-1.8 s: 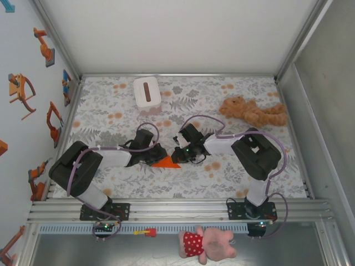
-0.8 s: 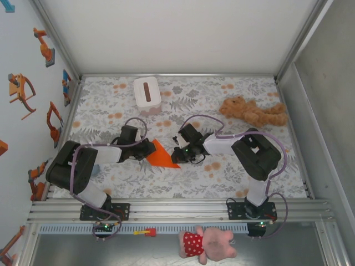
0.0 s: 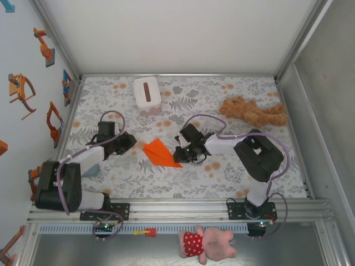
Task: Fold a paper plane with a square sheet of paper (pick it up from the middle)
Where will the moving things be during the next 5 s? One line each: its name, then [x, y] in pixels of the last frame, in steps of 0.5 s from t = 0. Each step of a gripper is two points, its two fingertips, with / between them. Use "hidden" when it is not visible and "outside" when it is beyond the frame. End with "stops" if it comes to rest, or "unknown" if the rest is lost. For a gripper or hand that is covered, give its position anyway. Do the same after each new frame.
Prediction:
orange folded paper: [160, 155] [161, 154] [161, 154] [163, 147] [165, 135] [166, 123] [167, 116] [168, 115] [165, 116] [159, 119] [153, 121]
robot's left gripper: [134, 142]/[135, 141] [129, 140]/[139, 132] [130, 142]/[142, 134] [133, 142]/[144, 133] [140, 139]/[150, 131] [164, 128]/[171, 123] [171, 124]/[174, 122] [172, 123]/[174, 122] [173, 122]/[173, 122] [170, 125]/[171, 125] [159, 124]/[160, 124]
robot's right gripper: [174, 161]/[174, 161] [173, 147]/[177, 147] [166, 146]/[170, 146] [166, 147]/[166, 147] [169, 132]/[169, 132] [173, 117]/[173, 117] [174, 113]/[174, 113] [174, 112]/[174, 112] [178, 113]/[179, 115] [191, 114]/[194, 116] [209, 117]/[215, 118]

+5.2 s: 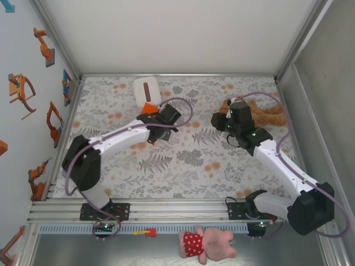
orange folded paper: [151, 121] [163, 129] [166, 133] [171, 138] [172, 139] [172, 139] [174, 138] [177, 138] [180, 137] stops
robot's left gripper: [159, 129]/[160, 129] [163, 139]/[164, 140] [165, 141]/[167, 143] [176, 144]/[183, 147] [167, 143]/[176, 143] [161, 142]/[170, 141] [163, 142]/[169, 140] [171, 144]/[174, 142] stops
robot's right gripper: [214, 117]/[220, 119] [224, 121]/[230, 123] [223, 122]/[229, 125] [222, 123]/[229, 126] [216, 124]/[223, 128] [212, 123]/[219, 127] [208, 132]/[213, 136] [190, 145]/[195, 149] [186, 145]/[189, 148] [184, 142]/[186, 144] [183, 141]/[184, 143]

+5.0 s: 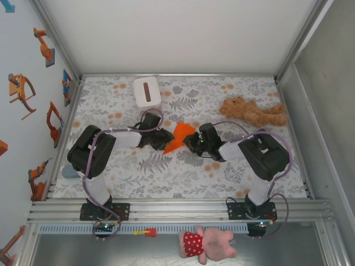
orange folded paper: [180, 137] [179, 135] [183, 134] [185, 136] [185, 137] [186, 137] [186, 138] [187, 139] [188, 140] [190, 140] [191, 141]
robot's left gripper: [171, 144]/[174, 141] [165, 140]/[171, 136] [161, 143]/[174, 145] [172, 141]/[181, 147] [179, 142]/[185, 148] [181, 143]/[184, 146] [182, 144]/[184, 146] [184, 145]/[185, 146] [186, 148]/[187, 149] [186, 147]/[188, 147] [189, 147]/[190, 148]
robot's right gripper: [183, 141]/[184, 143] [184, 139]/[184, 139] [186, 137]/[186, 137] [187, 140]/[187, 140] [187, 139]/[187, 139] [187, 139]/[187, 139] [196, 131]/[200, 138] [204, 133]/[208, 139] [205, 134]/[210, 140] [203, 135]/[210, 140] [201, 138]/[208, 143]

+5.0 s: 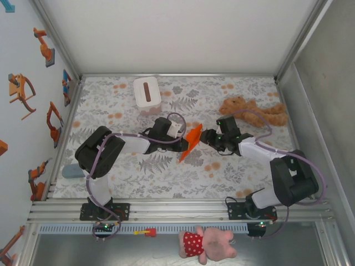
robot's left gripper: [189, 147]/[190, 148] [191, 149]/[192, 149] [191, 150]/[192, 150] [191, 150]/[192, 151] [191, 150]/[193, 151] [190, 150]/[193, 151] [183, 150]/[189, 152] [181, 154]/[187, 155] [182, 154]/[185, 155] stops

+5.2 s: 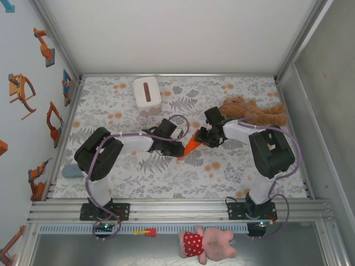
robot's right gripper: [197, 142]/[204, 145] [197, 140]/[205, 143] [196, 136]/[200, 138] [188, 142]/[191, 143] [189, 142]/[191, 142] stops

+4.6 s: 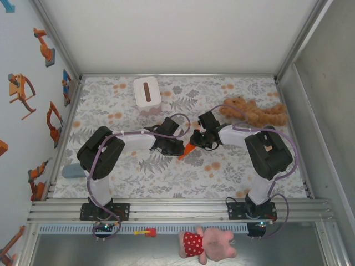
robot's left gripper: [182, 154]/[183, 154] [181, 153]/[183, 153] [187, 145]/[188, 145] [190, 152]/[190, 152] [189, 152]/[189, 152] [187, 151]/[187, 151] [184, 154]/[184, 154] [181, 156]/[181, 156] [173, 162]/[173, 162] [174, 153]/[174, 153] [181, 153]/[181, 153]

